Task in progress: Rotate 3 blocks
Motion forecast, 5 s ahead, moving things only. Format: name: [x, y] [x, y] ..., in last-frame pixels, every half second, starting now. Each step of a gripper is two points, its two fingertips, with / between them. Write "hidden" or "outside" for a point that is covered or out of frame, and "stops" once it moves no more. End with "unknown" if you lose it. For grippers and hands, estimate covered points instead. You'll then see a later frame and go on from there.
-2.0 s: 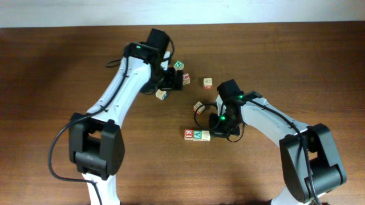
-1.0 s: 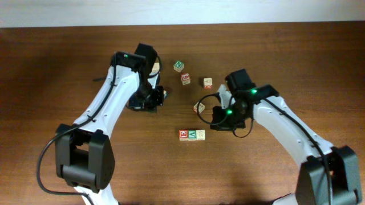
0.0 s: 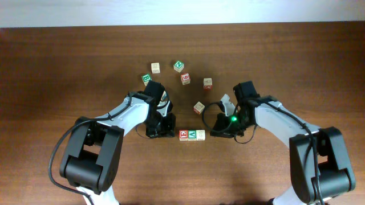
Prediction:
robot's left gripper: [174, 135]/[174, 135] [177, 135]/[177, 135] [178, 137]/[178, 137] [178, 137]/[178, 137] [178, 137]/[178, 137] [176, 136]/[176, 136] [180, 137]/[180, 137] [180, 137]/[180, 137] [177, 130]/[177, 130] [161, 96]/[162, 96] [159, 95]/[160, 95]
robot's right gripper: [211, 133]/[211, 133] [209, 134]/[209, 134] [209, 134]/[209, 134] [206, 135]/[206, 135] [205, 134]/[205, 134] [199, 131]/[199, 131] [187, 135]/[187, 135] [204, 127]/[204, 127] [196, 129]/[197, 129] [198, 112]/[220, 110] [198, 112]/[220, 111]

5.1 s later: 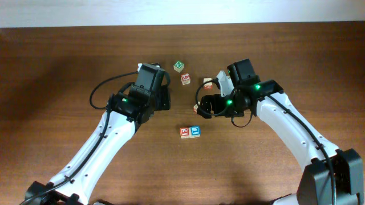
blue letter block: [195, 132] [195, 132] [195, 132] [195, 132] [195, 132] [195, 132] [195, 132] hidden hidden hidden [206, 126]
robot's left gripper: [159, 94]/[160, 94] [158, 89]/[158, 89] [158, 88]/[158, 88] [158, 88]/[158, 88] [158, 88]/[158, 88] [160, 93]/[160, 93] [151, 97]/[151, 97] [141, 96]/[141, 96] [135, 94]/[135, 94] stops
robot's right gripper: [198, 112]/[220, 111] [198, 112]/[220, 111] [198, 112]/[220, 111] [198, 112]/[220, 111] [198, 112]/[220, 111] [198, 112]/[220, 111] [195, 102]/[216, 100] [186, 129]/[200, 126] [198, 130]/[204, 129] [200, 126]/[206, 126] [203, 123]/[211, 123]

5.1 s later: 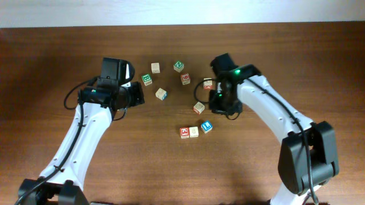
red letter block: [185, 133] [185, 133] [183, 133] [181, 133] [181, 133] [181, 133] [181, 133] [182, 132] [182, 131] [180, 130] [177, 130]
green V block: [194, 132] [194, 132] [192, 132] [190, 132] [190, 132] [190, 132] [190, 132] [190, 132] [190, 131] [188, 130] [183, 130]
blue letter block: [206, 126] [205, 128] [202, 129] [198, 129] [198, 129] [199, 130] [199, 131] [200, 131] [199, 131] [197, 131] [191, 129]
robot's left gripper: [136, 95]/[136, 95] [145, 100]/[145, 100] [151, 109]/[151, 109] [167, 113]/[167, 113] [159, 110]/[159, 110] [159, 110]/[159, 110] [163, 117]/[163, 117] [174, 134]/[174, 134] [178, 131]/[178, 131] [176, 131]/[176, 131] [172, 130]/[172, 130]
robot's right gripper: [215, 111]/[219, 112] [210, 124]/[210, 124] [206, 129]/[206, 129] [204, 122]/[205, 122] [196, 118]/[196, 118] [195, 122]/[195, 122] [204, 115]/[204, 115] [207, 129]/[207, 129] [205, 129]/[205, 129] [202, 127]/[202, 127] [197, 128]/[197, 128]

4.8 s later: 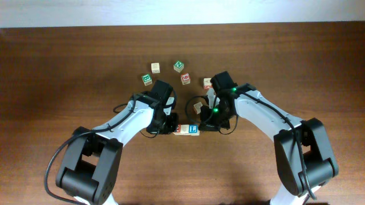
blue letter block: [194, 130] [187, 128] [181, 127] stops
robot's left gripper: [173, 131]/[173, 131] [170, 131]/[170, 131] [173, 129]/[173, 129] [120, 65]/[123, 65] [88, 66]/[124, 64] [88, 66]/[124, 64] [88, 66]/[124, 64] [88, 66]/[124, 64] [83, 71]/[119, 69] [85, 87]/[120, 85] [82, 124]/[116, 123]
robot's right gripper: [199, 128]/[199, 128] [190, 122]/[190, 122] [182, 125]/[182, 125] [204, 85]/[228, 84] [278, 117]/[320, 112] [287, 89]/[329, 88] [258, 124]/[289, 120] [257, 126]/[286, 123] stops

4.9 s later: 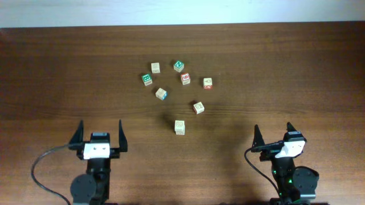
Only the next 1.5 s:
robot's left gripper: [84, 120]/[119, 120] [86, 129]/[119, 128] stops

